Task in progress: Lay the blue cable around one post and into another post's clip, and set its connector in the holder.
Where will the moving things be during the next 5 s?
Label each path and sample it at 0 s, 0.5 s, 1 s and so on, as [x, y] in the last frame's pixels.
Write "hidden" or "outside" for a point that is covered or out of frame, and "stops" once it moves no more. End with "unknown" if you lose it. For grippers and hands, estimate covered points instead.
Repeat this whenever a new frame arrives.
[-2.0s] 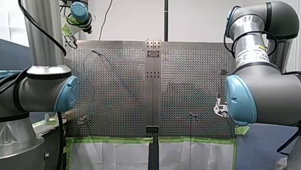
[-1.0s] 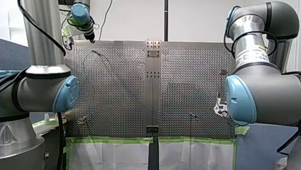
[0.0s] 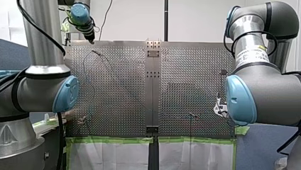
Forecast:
robot's left gripper: [91, 38] [91, 39] [91, 39] [91, 39] [91, 40] [91, 40] [92, 40] [92, 39] [92, 38] [92, 38] [97, 42]

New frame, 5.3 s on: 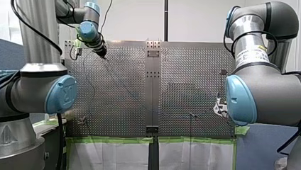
robot's left gripper: [104, 53] [112, 55] [123, 52] [131, 60] [142, 69] [154, 80] [169, 88] [188, 94] [195, 118] [200, 133] [191, 129]

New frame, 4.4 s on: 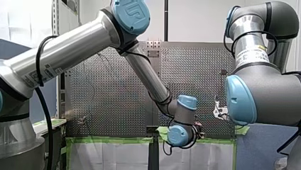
robot's left gripper: [200, 131] [193, 132] [190, 132] [194, 127] [187, 122] [184, 127] [183, 119] [182, 119] [185, 117] [189, 115] [190, 110]
robot's right gripper: [224, 109] [224, 109] [224, 109] [224, 109] [223, 110] [223, 110] [223, 110] [224, 110] [227, 109] [230, 107] [234, 106]

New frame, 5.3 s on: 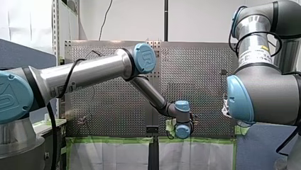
robot's left gripper: [190, 115] [190, 117] [187, 118] [185, 117] [183, 118] [182, 118] [180, 119] [182, 120] [183, 117] [177, 118] [177, 118]
robot's right gripper: [233, 107] [231, 108] [230, 110] [230, 111] [230, 112] [228, 112] [228, 112] [228, 114] [229, 113] [229, 112] [229, 116]

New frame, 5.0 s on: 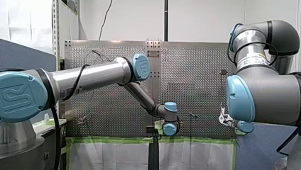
robot's left gripper: [177, 118] [177, 117] [178, 118] [182, 116] [182, 124] [183, 120] [183, 117] [183, 113] [185, 113] [188, 112] [191, 110]

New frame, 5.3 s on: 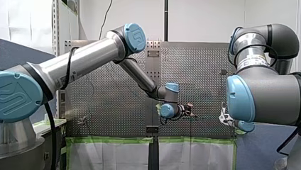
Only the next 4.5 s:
robot's left gripper: [191, 110] [191, 110] [190, 110] [190, 110] [182, 101] [179, 91] [171, 86] [163, 82] [153, 78] [138, 76]

